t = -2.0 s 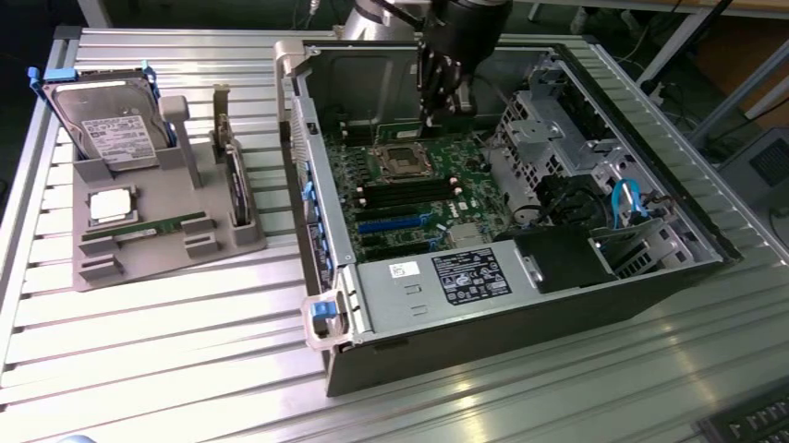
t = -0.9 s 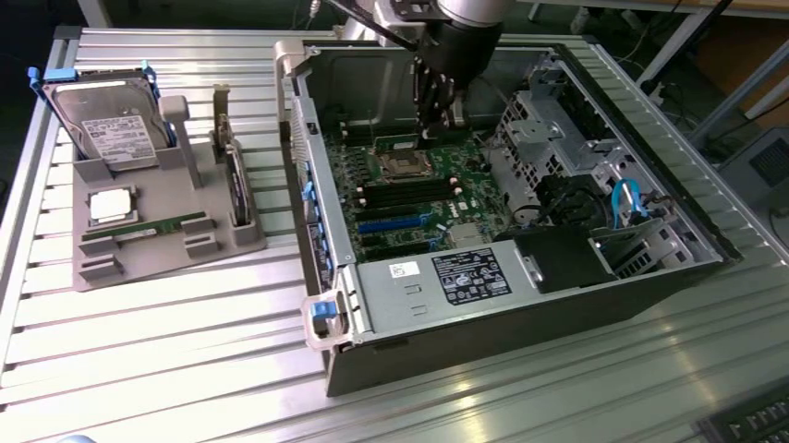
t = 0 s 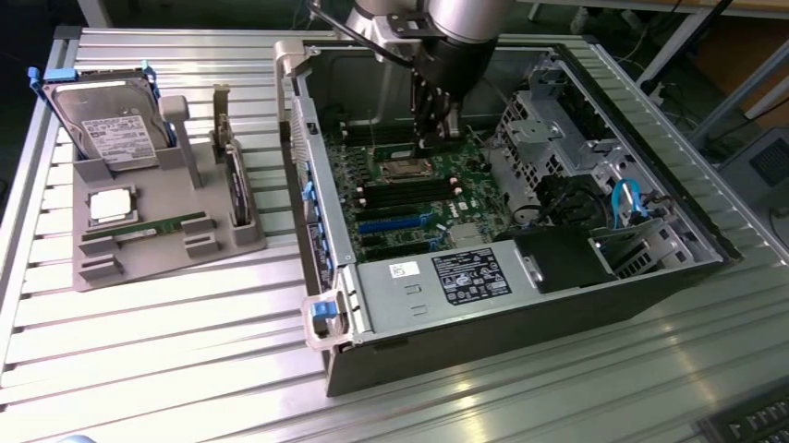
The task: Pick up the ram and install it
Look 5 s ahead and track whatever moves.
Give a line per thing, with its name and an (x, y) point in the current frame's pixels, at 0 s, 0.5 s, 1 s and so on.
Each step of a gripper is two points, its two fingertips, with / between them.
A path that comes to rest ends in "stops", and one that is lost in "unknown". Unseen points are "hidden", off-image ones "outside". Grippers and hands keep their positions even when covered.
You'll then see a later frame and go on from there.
green RAM stick: (415, 151) (415, 152) (414, 155) (413, 159) (412, 161) (412, 163) (412, 164) (412, 165) (412, 166) (412, 169) (412, 174)
gripper: (419, 148)/(419, 144) (418, 149)/(418, 146) (417, 152)/(417, 149) (417, 156)/(417, 153) (415, 159)/(415, 155) (415, 160)/(415, 157) (415, 161)/(415, 158) (415, 161)/(415, 158) (415, 164)/(415, 160) (415, 167)/(415, 163) (415, 171)/(415, 168)

